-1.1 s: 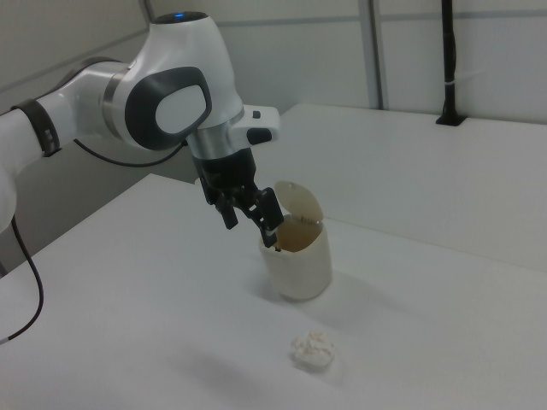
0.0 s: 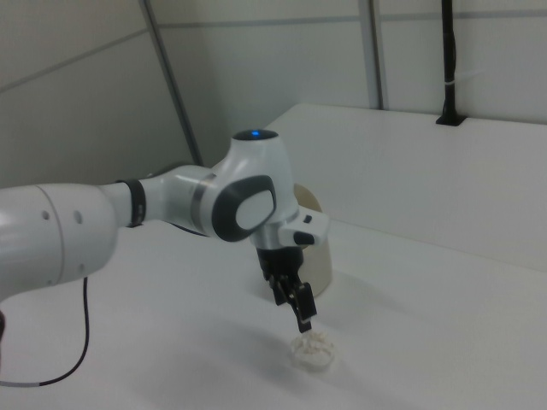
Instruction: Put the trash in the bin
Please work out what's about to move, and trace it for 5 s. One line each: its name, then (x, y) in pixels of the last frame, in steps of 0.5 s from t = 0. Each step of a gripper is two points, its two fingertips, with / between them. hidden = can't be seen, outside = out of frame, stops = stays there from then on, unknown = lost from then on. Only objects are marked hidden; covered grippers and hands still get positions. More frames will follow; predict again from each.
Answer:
crumpled white paper ball: (313, 351) (312, 348) (311, 344) (303, 309) (293, 266) (286, 238) hidden hidden hidden hidden hidden
gripper: (305, 328)/(283, 304) (329, 356)/(307, 331) (330, 362)/(313, 341) (335, 330)/(327, 322) (315, 279)/(305, 272) (299, 233)/(287, 227) (303, 224)/(283, 217) (306, 235)/(270, 219) (292, 263)/(255, 247) (266, 246)/(230, 236) (273, 241)/(235, 230)

